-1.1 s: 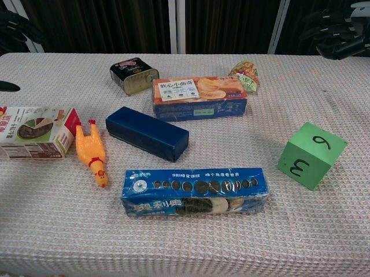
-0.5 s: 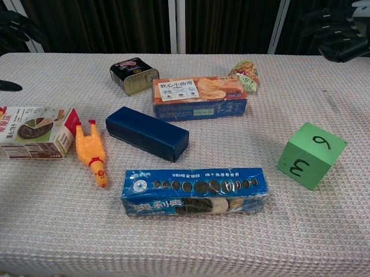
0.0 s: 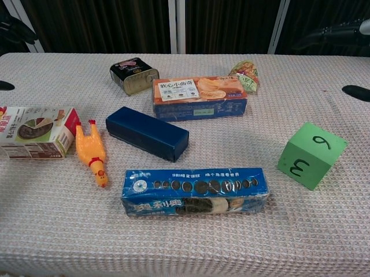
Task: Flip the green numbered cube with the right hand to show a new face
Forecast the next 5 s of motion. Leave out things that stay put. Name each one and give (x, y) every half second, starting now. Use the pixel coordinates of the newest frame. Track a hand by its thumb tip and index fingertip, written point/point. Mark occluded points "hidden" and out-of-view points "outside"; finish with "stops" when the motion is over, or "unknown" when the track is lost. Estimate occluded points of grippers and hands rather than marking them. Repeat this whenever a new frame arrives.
green numbered cube: (312, 156) (312, 156) (312, 156) (312, 156) (310, 143) (300, 113) (313, 117) (328, 126) (331, 128) stops
left robot hand: (15, 87)/(38, 38) (16, 91)/(40, 43) (12, 95)/(35, 46) (6, 93)/(29, 44) outside outside outside outside outside outside outside
right robot hand: (342, 89)/(293, 47) (369, 138)/(300, 106) (369, 160)/(296, 117) (342, 174)/(271, 127) (324, 161)/(267, 104) (308, 125)/(293, 63) (319, 126)/(313, 68) (336, 135)/(325, 80) (355, 132)/(329, 66) (347, 135)/(313, 69) (327, 139)/(294, 82)

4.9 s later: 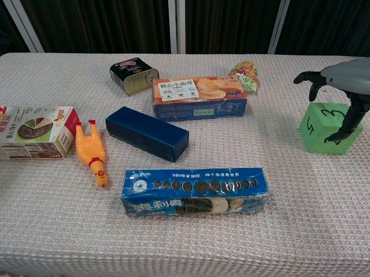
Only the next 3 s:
green numbered cube: (331, 128) (331, 128) (302, 109) (282, 103) (284, 128) (289, 136) (291, 137)
right robot hand: (326, 140)/(294, 82) (329, 136)/(298, 81) (302, 116)/(284, 54) (291, 109)/(291, 46) (296, 135)/(290, 76) (316, 141)/(300, 74) (337, 128)/(304, 47)

